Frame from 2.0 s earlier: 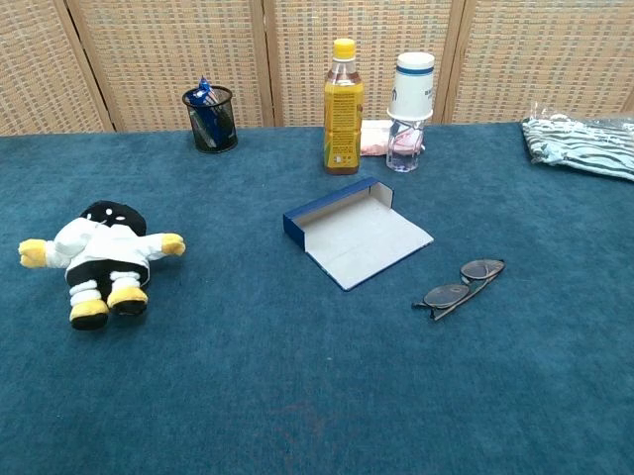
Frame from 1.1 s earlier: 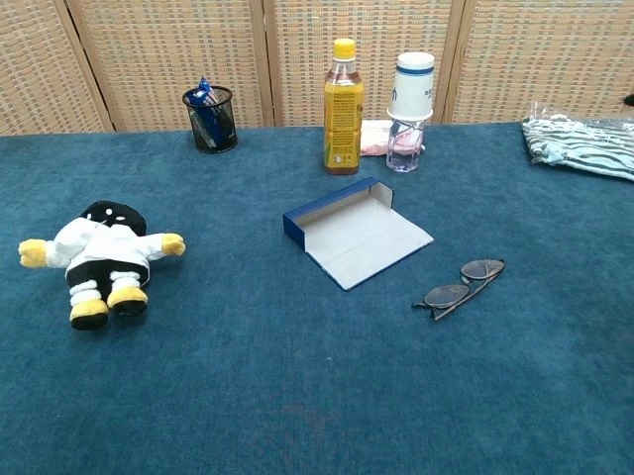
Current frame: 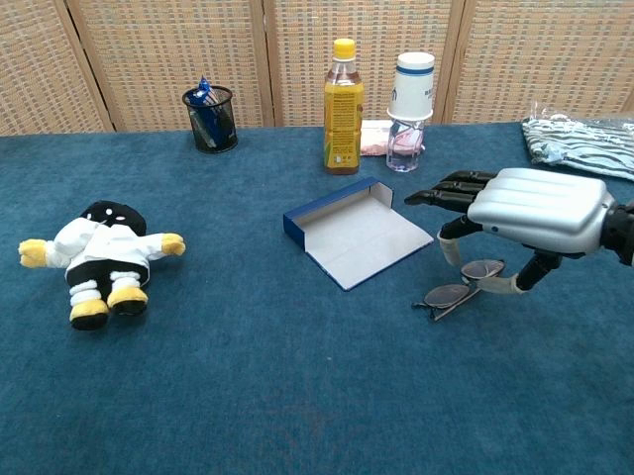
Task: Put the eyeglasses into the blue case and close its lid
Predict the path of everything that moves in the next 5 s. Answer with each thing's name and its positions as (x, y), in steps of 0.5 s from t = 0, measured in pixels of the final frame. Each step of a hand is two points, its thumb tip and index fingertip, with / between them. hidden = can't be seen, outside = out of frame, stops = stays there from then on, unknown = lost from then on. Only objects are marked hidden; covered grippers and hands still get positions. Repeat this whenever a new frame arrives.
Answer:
dark-framed eyeglasses: (461, 287) (461, 287) (460, 284) (460, 280) (433, 234) (395, 197) (364, 206) (351, 217) (357, 223) (364, 228) (361, 228)
right robot hand: (478, 284)/(456, 264) (469, 298)/(448, 279) (467, 290)/(463, 281) (463, 285)/(470, 275) (434, 236)/(444, 225) (392, 196)/(400, 187) (363, 203)/(370, 194) (351, 212)/(357, 203) (360, 216)/(336, 195) (369, 215)/(302, 168) (352, 200)/(295, 152)

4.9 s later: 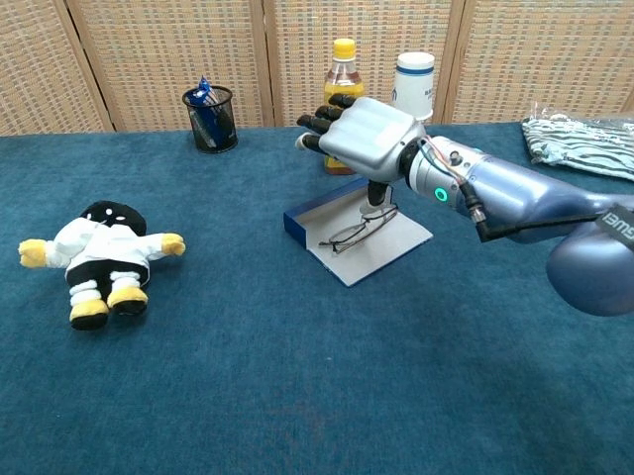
dark-framed eyeglasses: (361, 228) (361, 228) (361, 228) (364, 230) (402, 250) (425, 279) (440, 300) (446, 307) stops
blue glasses case: (357, 232) (357, 232) (357, 232) (360, 234) (400, 254) (424, 281) (440, 304) (446, 312) stops
right robot hand: (362, 210)/(298, 146) (313, 162)/(280, 175) (307, 169)/(284, 187) (331, 189)/(311, 203) (393, 196)/(373, 208) (422, 214)/(399, 230) (439, 231)/(404, 237) (457, 260)/(384, 196) (493, 298)/(407, 214) (487, 327)/(408, 250) (457, 325)/(387, 256)

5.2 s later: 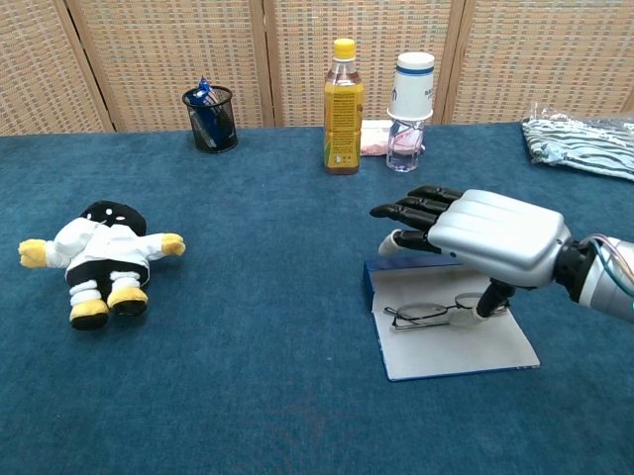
dark-framed eyeglasses: (448, 310) (443, 296) (442, 287) (442, 287) (442, 287) (442, 287) (442, 286) (439, 280) (431, 265) (431, 265) (434, 272)
blue glasses case: (449, 316) (449, 316) (449, 316) (449, 316) (449, 316) (449, 316) (448, 315) (445, 307) (436, 279) (434, 271) (436, 276)
right robot hand: (449, 319)/(381, 254) (442, 299)/(386, 232) (445, 293)/(386, 215) (460, 322)/(384, 228) (480, 373)/(398, 287) (474, 376)/(402, 303) (473, 380)/(407, 314) (468, 367)/(424, 325) (460, 322)/(432, 299) (454, 300)/(433, 284) (452, 295)/(437, 280)

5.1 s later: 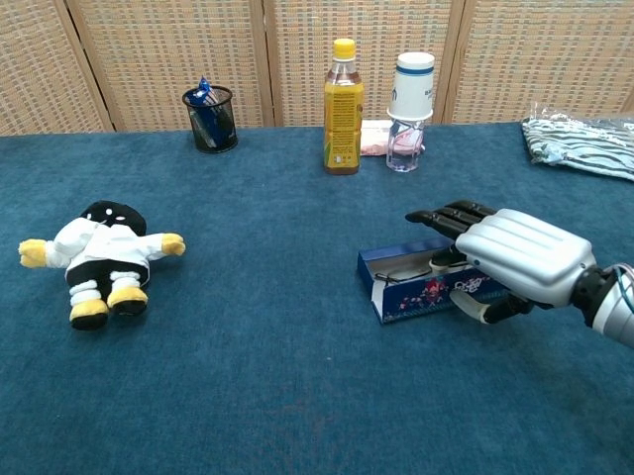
dark-framed eyeglasses: (435, 273) hidden (488, 322) hidden hidden hidden hidden hidden hidden hidden hidden
blue glasses case: (436, 277) (456, 291) (490, 318) (476, 317) (466, 315) (464, 312) (464, 314) (464, 314) (464, 314) (474, 316) (486, 321)
right robot hand: (452, 294)/(438, 279) (485, 296)/(471, 284) (528, 315)/(509, 302) (499, 303)/(475, 288) (485, 299)/(461, 283) (479, 301)/(442, 269) (484, 305)/(412, 229) (505, 317)/(406, 222) (515, 351)/(415, 280) (496, 349)/(433, 303) (501, 354)/(444, 311)

